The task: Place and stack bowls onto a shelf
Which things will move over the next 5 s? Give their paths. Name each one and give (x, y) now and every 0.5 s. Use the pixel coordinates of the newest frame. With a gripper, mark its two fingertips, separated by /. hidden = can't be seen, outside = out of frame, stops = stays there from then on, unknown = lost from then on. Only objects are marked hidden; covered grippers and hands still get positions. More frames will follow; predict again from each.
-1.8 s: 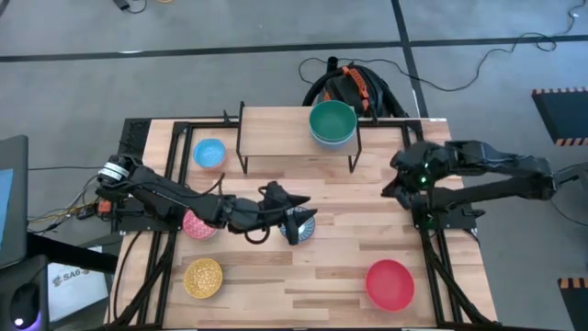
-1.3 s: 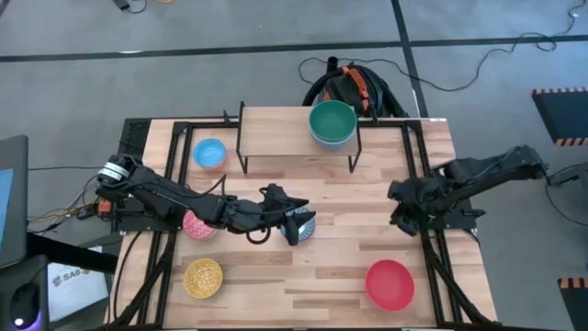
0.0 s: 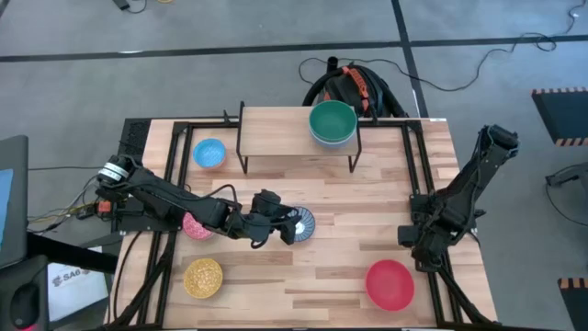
large red bowl: (390, 285) (390, 285) (390, 285) (390, 285) (390, 284) (394, 279) (392, 269) (382, 250) (346, 168) (332, 106) (333, 114)
robot's left gripper: (294, 209)/(302, 216) (294, 211)/(302, 218) (292, 212)/(300, 220) (292, 205)/(300, 212) (291, 209)/(300, 215) (290, 210)/(299, 216) (289, 208)/(298, 215) (292, 193)/(300, 200) (279, 148)/(286, 156) (264, 152)/(272, 160) (261, 155)/(268, 164)
robot's right gripper: (413, 257)/(412, 247) (413, 264)/(411, 254) (414, 268)/(409, 255) (402, 267)/(398, 254) (395, 264)/(393, 251) (394, 260)/(393, 255) (388, 251)/(388, 251) (382, 229)/(382, 228) (351, 134)/(351, 134) (344, 93)/(344, 93) (344, 104)/(347, 103)

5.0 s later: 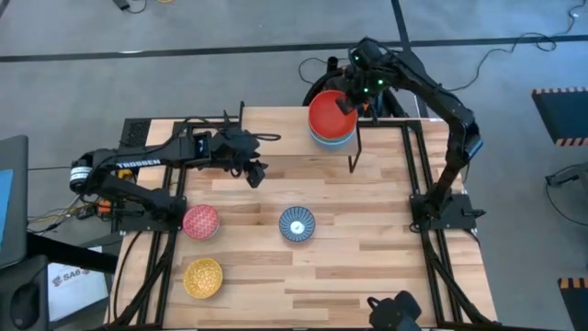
robot's left gripper: (261, 155)/(268, 164) (254, 154)/(260, 163) (250, 149)/(257, 157) (250, 156)/(258, 165) (247, 149)/(256, 157) (253, 157)/(261, 165) (267, 192)/(275, 198) (284, 211)/(291, 215) (277, 213)/(284, 218) (268, 227)/(276, 236) (259, 217)/(268, 230)
robot's right gripper: (345, 105)/(348, 103) (343, 89)/(349, 86) (332, 91)/(336, 88) (328, 91)/(332, 88) (332, 102)/(335, 100) (341, 98)/(344, 96) (338, 143)/(339, 139) (318, 173)/(319, 167) (304, 191)/(305, 184) (299, 194)/(301, 189) (312, 205)/(315, 200)

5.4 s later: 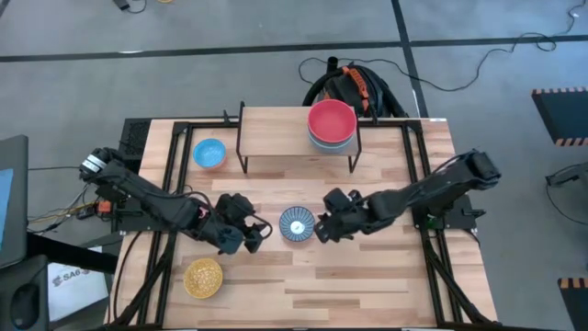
robot's left gripper: (257, 212)/(267, 225) (259, 220)/(268, 231) (259, 216)/(268, 228) (258, 212)/(269, 223) (260, 212)/(271, 222) (263, 217)/(274, 226) (265, 219)/(275, 228) (266, 215)/(277, 223) (268, 219)/(275, 225) (268, 218)/(275, 224) (272, 198)/(278, 206)
robot's right gripper: (318, 217)/(326, 210) (314, 219)/(325, 212) (306, 220)/(316, 213) (308, 214)/(314, 210) (311, 213)/(312, 212) (310, 209)/(311, 208) (307, 213)/(307, 212) (303, 214)/(304, 212) (303, 213)/(304, 212) (303, 213)/(304, 211) (306, 195)/(307, 193)

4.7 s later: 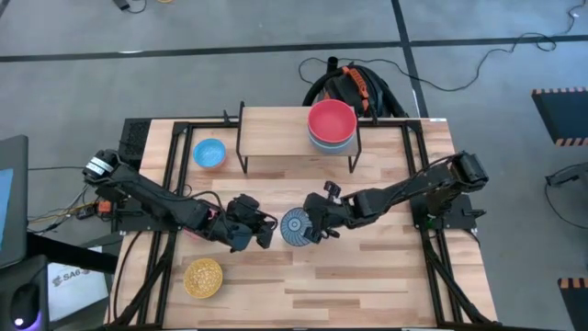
blue and white striped bowl: (299, 227) (298, 214) (297, 201) (297, 199) (297, 213) (297, 228) (294, 234) (292, 236) (289, 222) (287, 204) (286, 182)
robot's left gripper: (268, 216)/(276, 222) (272, 189)/(279, 198) (270, 183)/(277, 192) (280, 182)/(288, 191) (286, 190)/(293, 197) (281, 216)/(289, 223) (280, 220)/(283, 223) (279, 223)/(279, 223) (281, 211)/(281, 212) (277, 189)/(277, 189) (275, 170)/(275, 170)
robot's right gripper: (304, 209)/(305, 208) (309, 186)/(309, 185) (307, 178)/(308, 176) (305, 176)/(306, 174) (304, 195)/(304, 193) (304, 218)/(304, 216) (306, 221)/(308, 214) (312, 203)/(315, 194) (322, 174)/(325, 167) (340, 151)/(343, 144) (349, 151)/(352, 144)

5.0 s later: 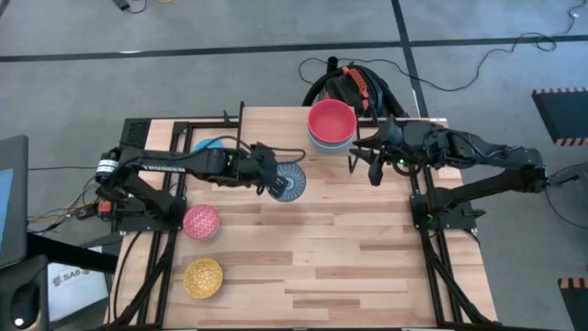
blue and white striped bowl: (286, 182) (275, 154) (264, 125) (267, 123) stops
robot's left gripper: (275, 170)/(275, 170) (263, 139)/(263, 140) (249, 116)/(249, 116) (255, 116)/(257, 116) (247, 113)/(257, 118) (249, 198)/(254, 206) (214, 219)/(221, 227) (201, 242)/(208, 249) (202, 240)/(208, 247) (199, 242)/(206, 249) (198, 253)/(205, 260)
robot's right gripper: (349, 151)/(352, 144) (316, 153)/(319, 144) (310, 148)/(314, 140) (312, 147)/(317, 139) (304, 169)/(307, 160) (279, 217)/(280, 209) (244, 246)/(246, 238) (223, 259)/(230, 249) (217, 267)/(224, 257) (218, 272)/(225, 262) (227, 271)/(233, 262)

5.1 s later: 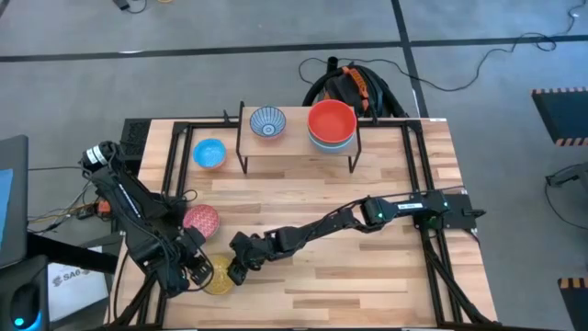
yellow patterned bowl: (217, 275) (217, 274) (222, 275) (249, 261) (274, 239) (277, 221) (267, 199) (267, 195) (270, 196) (277, 217) (289, 213)
robot's left gripper: (198, 254)/(205, 262) (202, 257)/(208, 264) (204, 256)/(209, 262) (211, 250)/(216, 256) (224, 234)/(230, 239) (231, 220)/(238, 225) (234, 193)/(240, 198) stops
robot's right gripper: (228, 270)/(233, 262) (228, 270)/(231, 266) (230, 267)/(230, 267) (259, 244)/(260, 243) (282, 220)/(283, 219) (280, 205)/(280, 204) (270, 175)/(271, 174) (271, 178)/(271, 177) (280, 176)/(280, 176) (284, 201)/(284, 200) (297, 201)/(297, 200)

